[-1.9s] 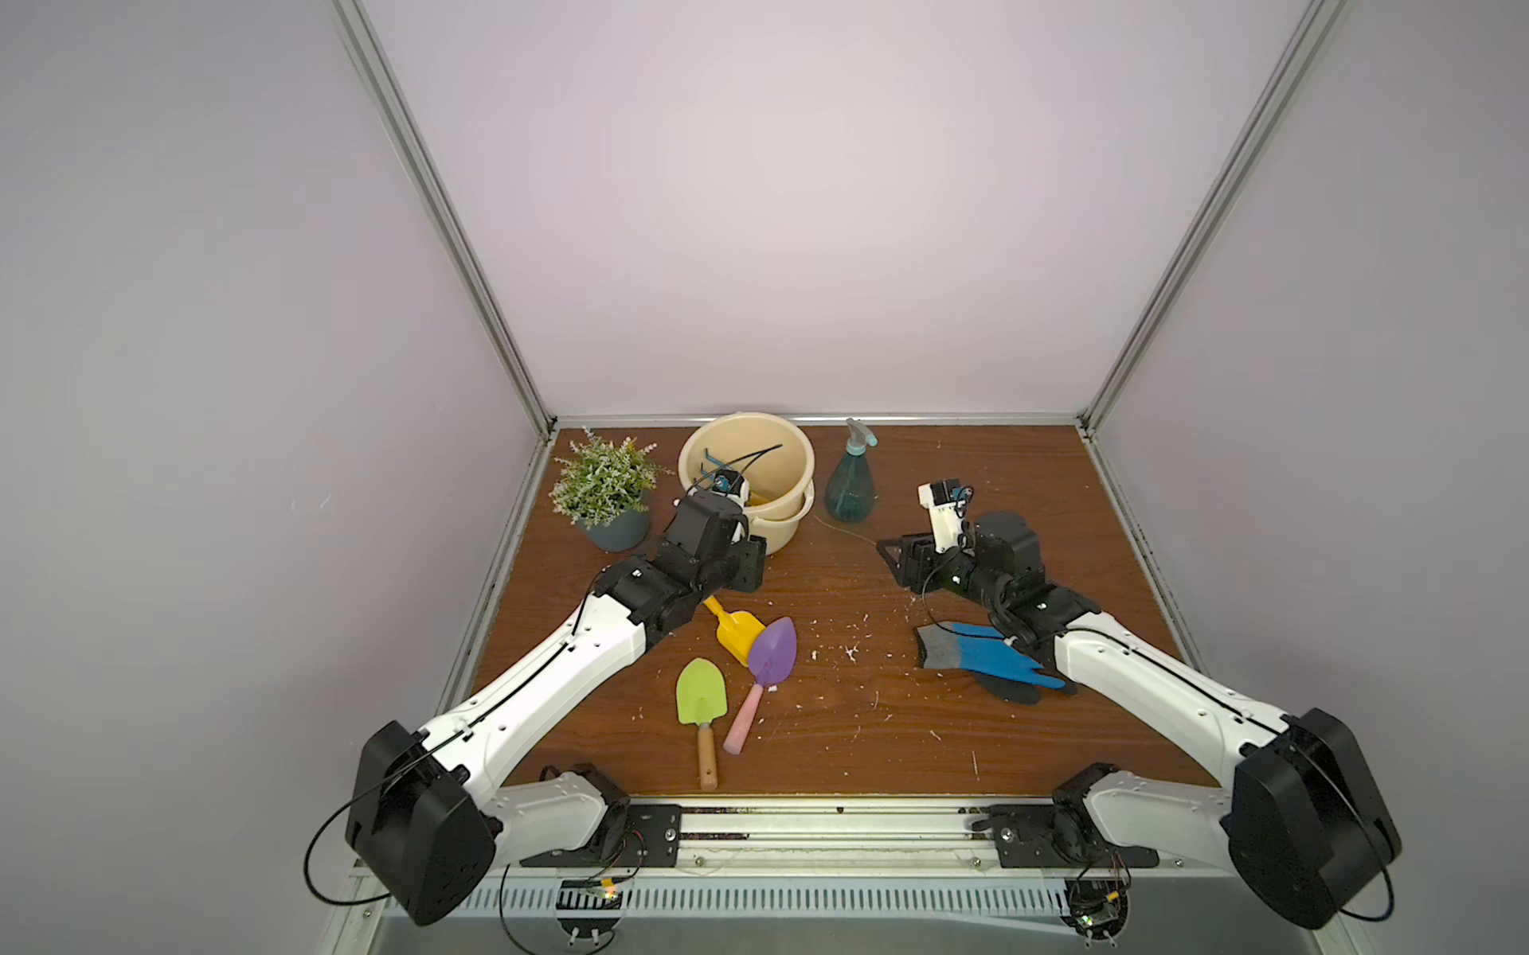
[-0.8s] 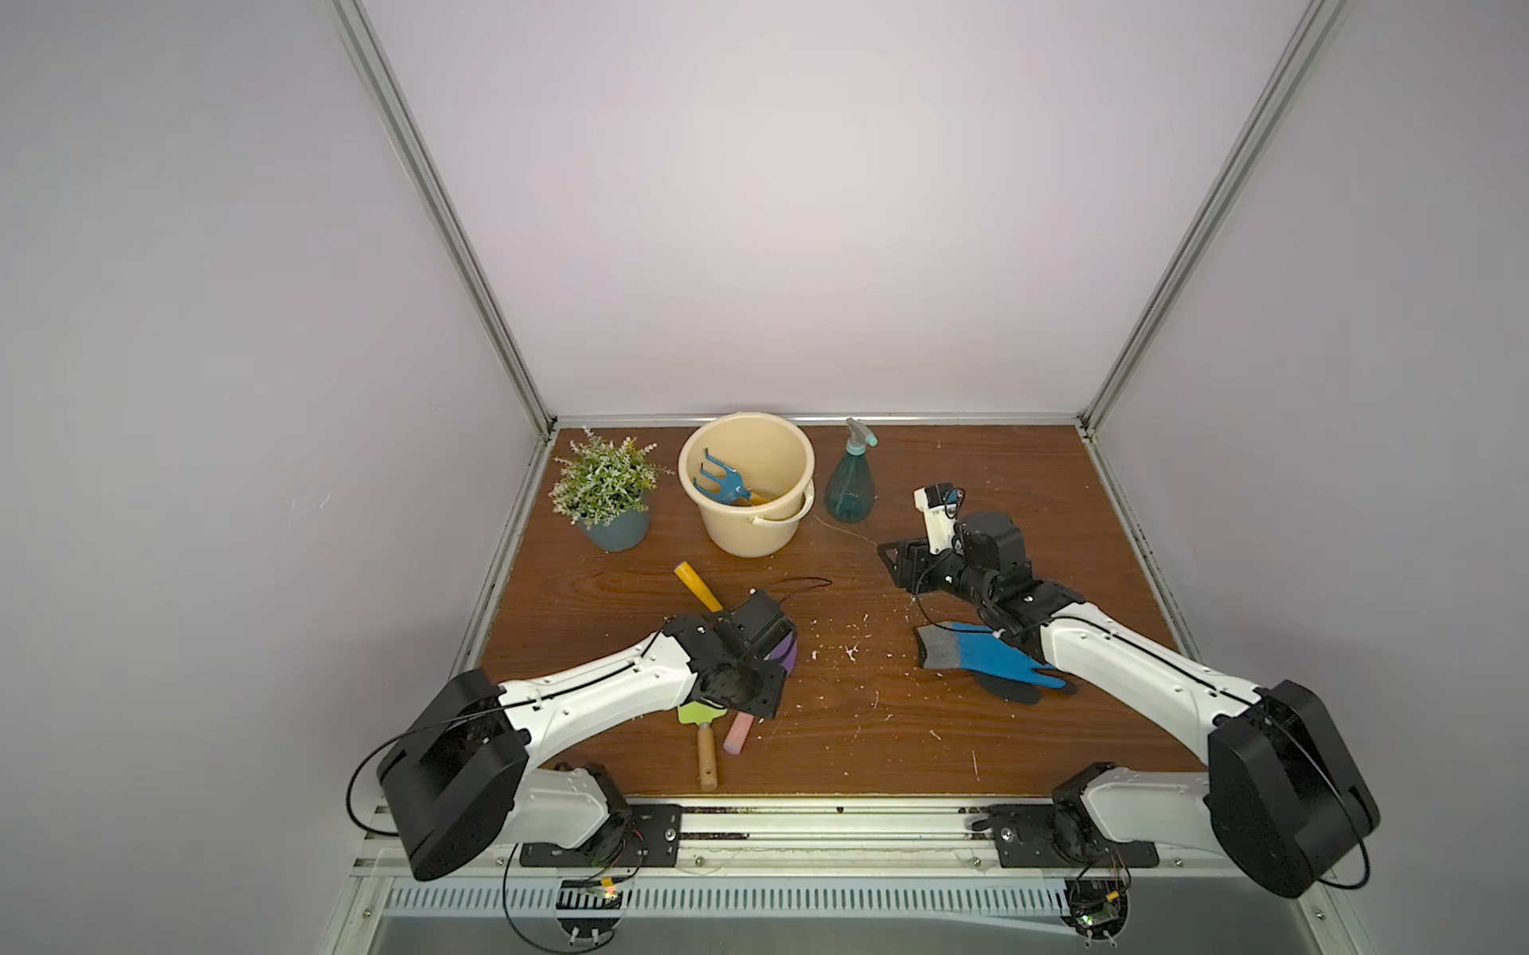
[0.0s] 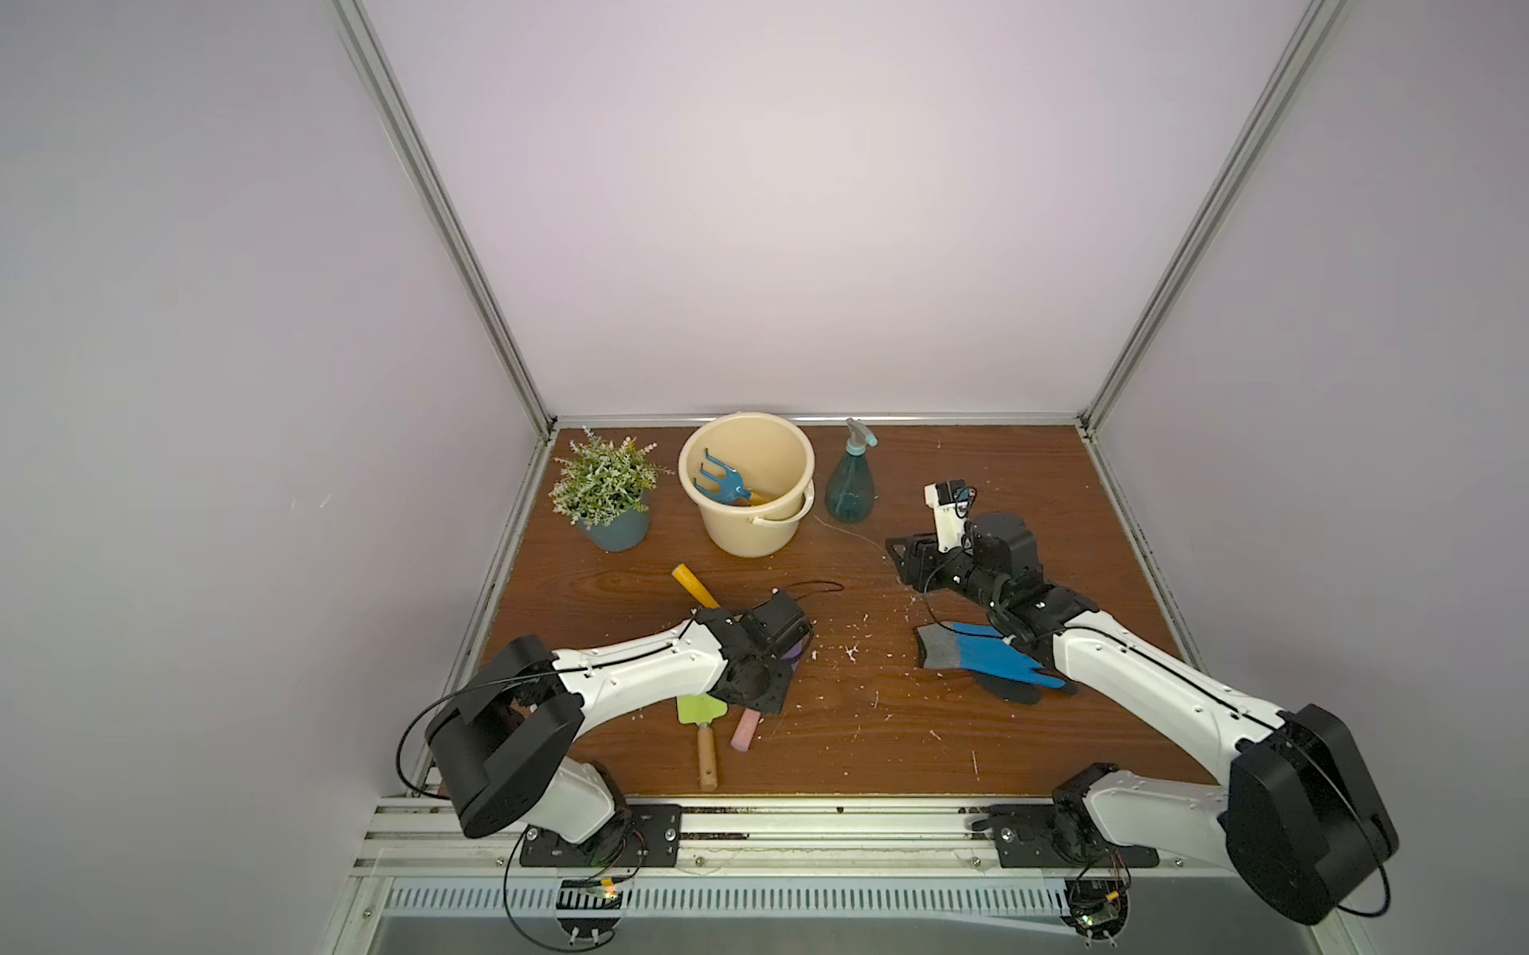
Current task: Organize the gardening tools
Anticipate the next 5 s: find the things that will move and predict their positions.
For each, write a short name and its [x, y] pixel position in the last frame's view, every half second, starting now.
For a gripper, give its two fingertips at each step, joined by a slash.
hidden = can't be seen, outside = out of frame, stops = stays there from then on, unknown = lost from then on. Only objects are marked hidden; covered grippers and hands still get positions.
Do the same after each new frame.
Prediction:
purple trowel with pink handle: [774, 676] [815, 585] [755, 396] [767, 414] [770, 453] [774, 477] stops
robot's left gripper: [761, 693]/[770, 696] [805, 597]/[815, 600] [751, 416]/[761, 416] [760, 446]/[768, 447] [748, 453]/[773, 453] [729, 421]/[761, 421] [698, 517]/[739, 514] [681, 613]/[719, 602] [695, 692]/[729, 680] [696, 727]/[728, 714] [692, 744]/[716, 735]
robot's right gripper: [888, 541]/[914, 537] [889, 539]/[915, 535] [897, 537]/[923, 532] [918, 543]/[945, 538] [919, 547]/[947, 542] [898, 551]/[924, 546] [870, 548]/[895, 541] stops

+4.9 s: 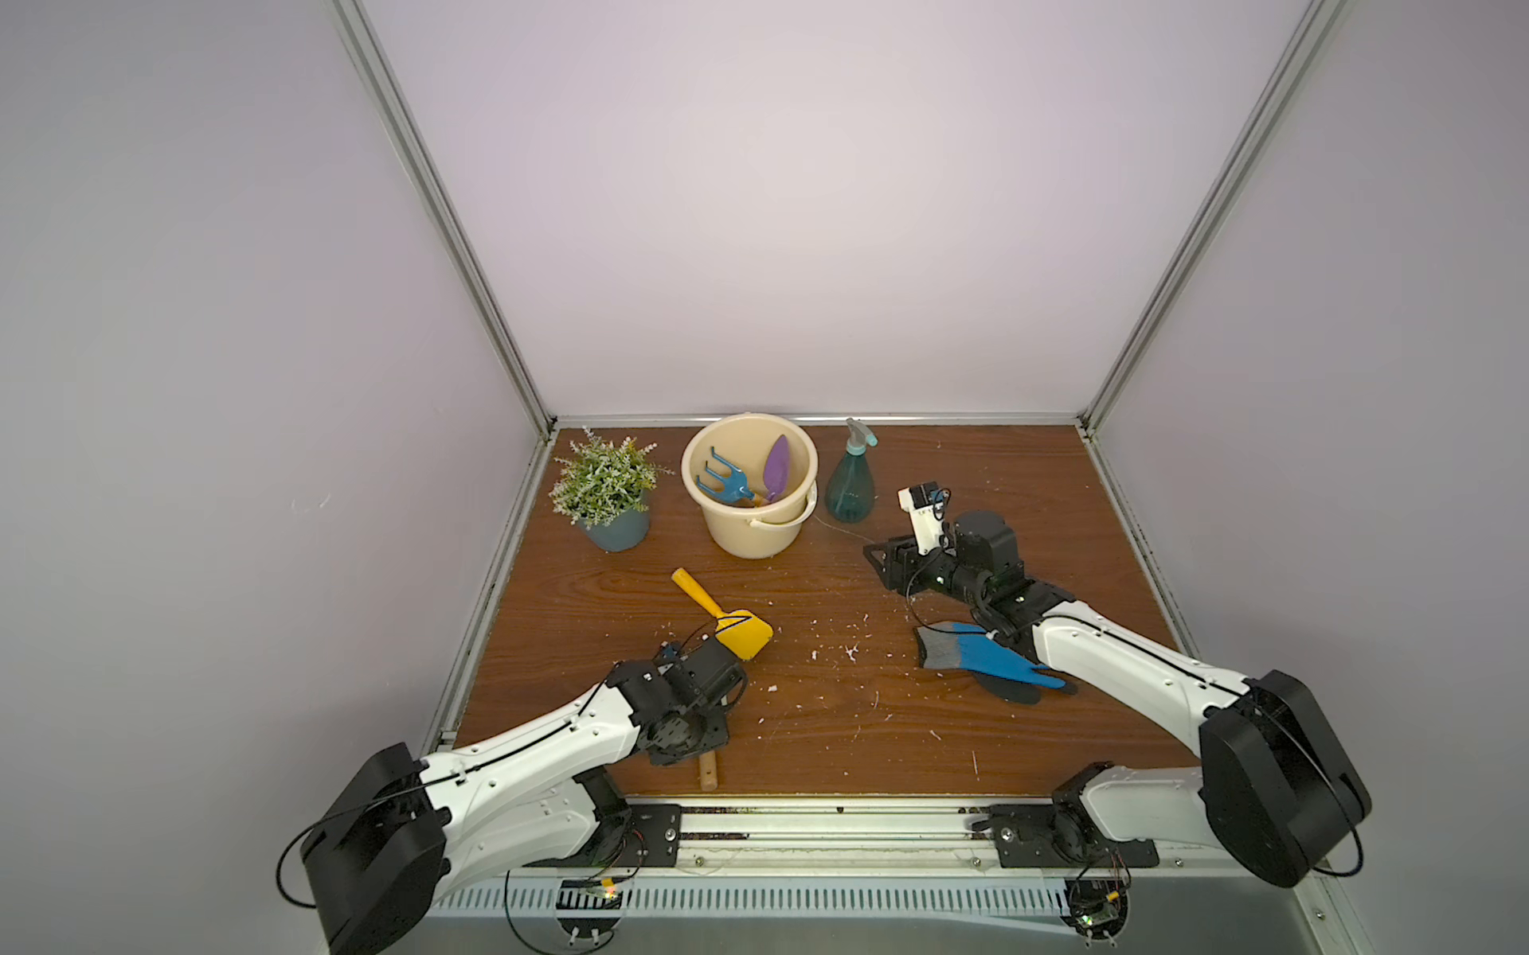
green trowel with wooden handle: [702, 719] [707, 714] [743, 593] [750, 441] [757, 401] hidden [761, 482] stops
robot's left gripper: [691, 745]/[718, 734] [706, 730]/[719, 726] [746, 602]/[759, 599] [732, 426]/[746, 424] [760, 423]/[771, 424] [750, 442]/[777, 443] [720, 434]/[753, 433] [692, 528]/[724, 526] [684, 578]/[715, 575] stops
robot's right gripper: [864, 549]/[888, 541] [864, 550]/[888, 543] [867, 545]/[891, 538] [881, 549]/[906, 540] [905, 555]/[931, 547] [904, 560]/[930, 553] [865, 578]/[888, 568] [807, 614]/[826, 606] [775, 644]/[792, 641] [750, 638]/[764, 637] [750, 629]/[753, 629]

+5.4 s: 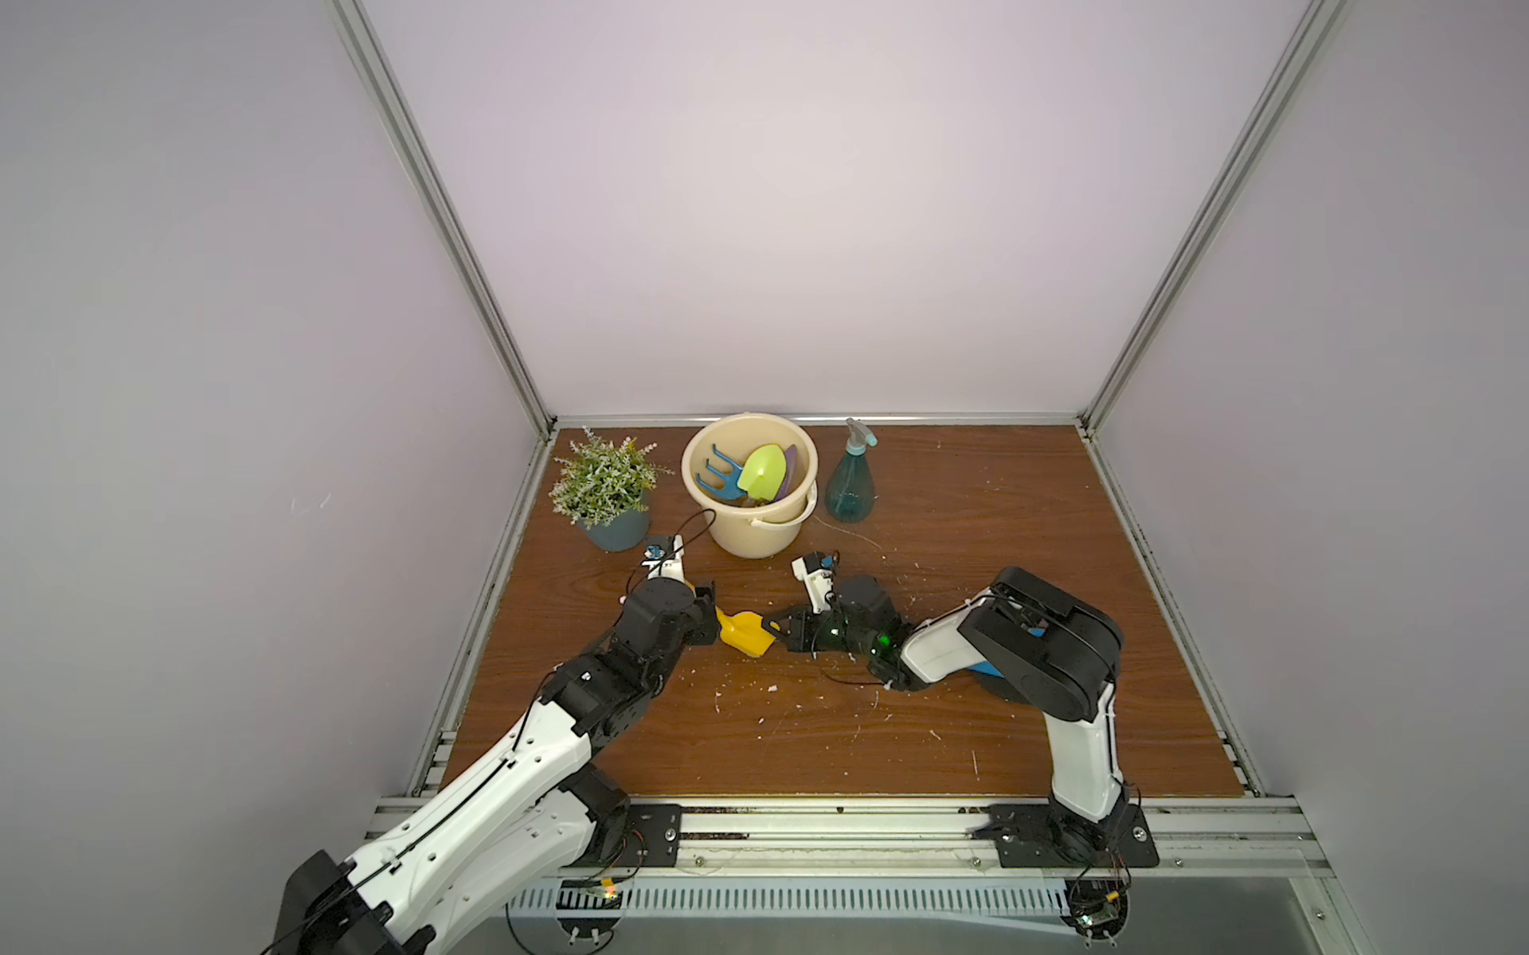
yellow plastic scoop: [729, 618] [758, 618] [798, 618] [819, 620] [828, 622] [827, 626] [831, 622] [825, 554] [788, 444] [753, 410] [755, 456]
robot's left gripper: [682, 585]/[714, 583] [689, 557]/[728, 561] [733, 556]/[775, 572] [776, 569]/[803, 598] [803, 592]/[820, 631] [812, 612]/[823, 650] [826, 633]/[829, 645] [821, 592]/[828, 602] [791, 435]/[802, 438] [753, 418]/[763, 418] [744, 441]/[771, 444]
robot's right gripper: [764, 623]/[765, 623] [793, 611]/[793, 611] [834, 605]/[835, 605] [857, 601]/[857, 601] [862, 602]/[862, 601] [857, 602]/[858, 601] [859, 603]/[860, 601] [904, 533]/[922, 522] [899, 552]/[915, 545] stops

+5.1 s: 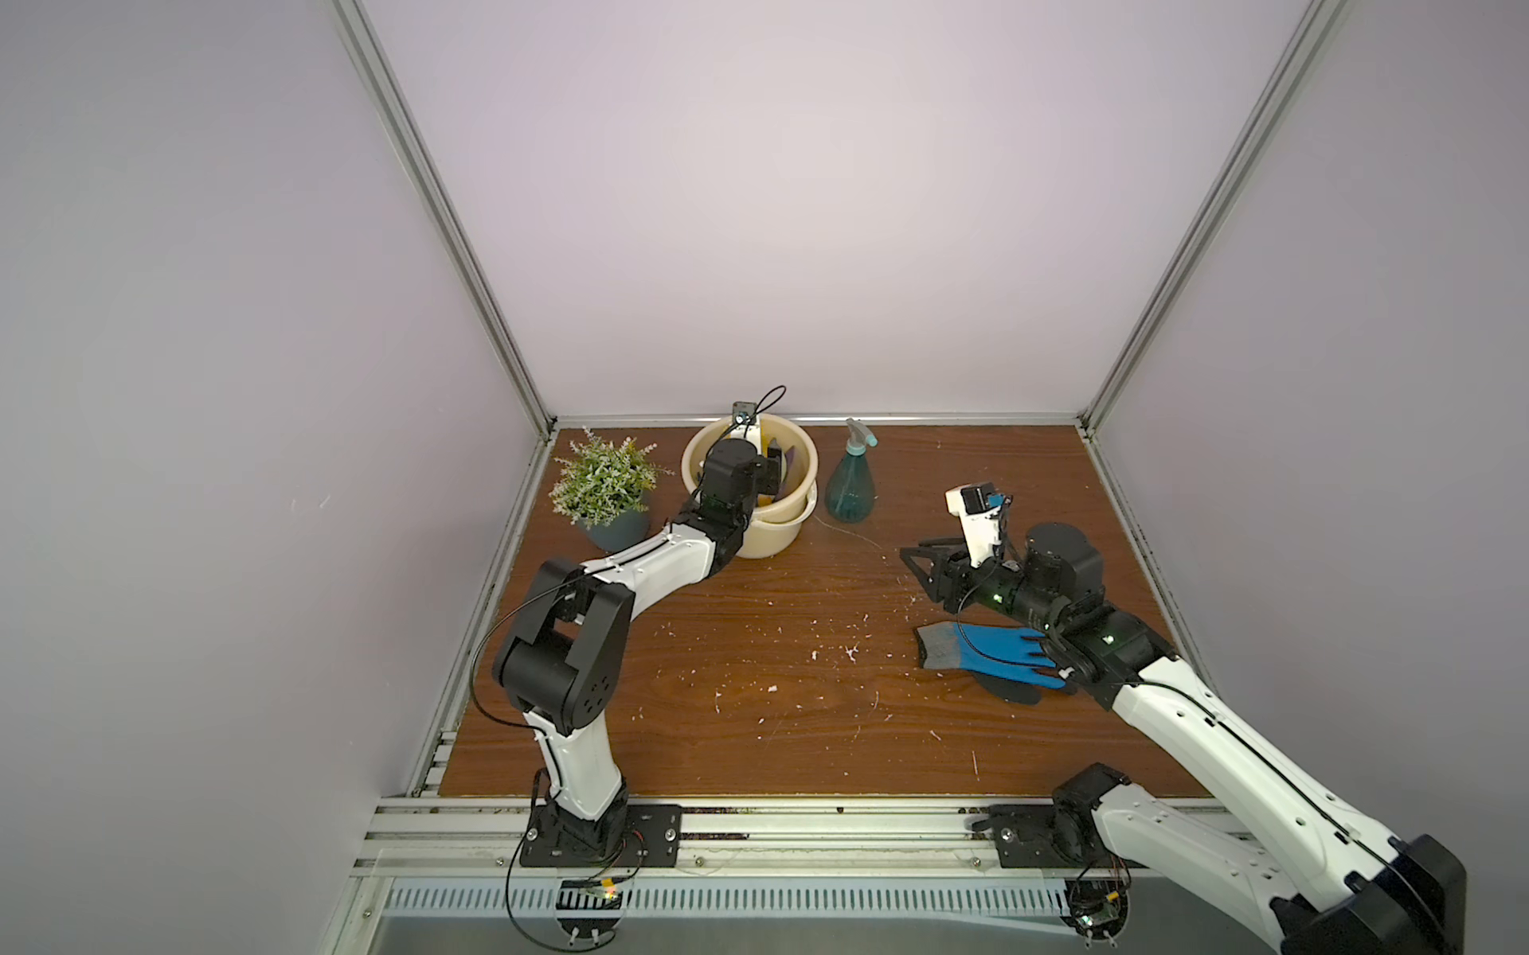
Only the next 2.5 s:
robot's left gripper: [742, 438]/[774, 441] [727, 407]/[770, 411] [648, 507]/[710, 509] [597, 556]/[655, 548] stops
robot's right gripper: [902, 551]/[919, 543] [896, 547]/[923, 538] [953, 497]/[1012, 501] [1015, 535]/[1077, 551] [1017, 544]/[1078, 556] [1011, 552]/[1071, 562]

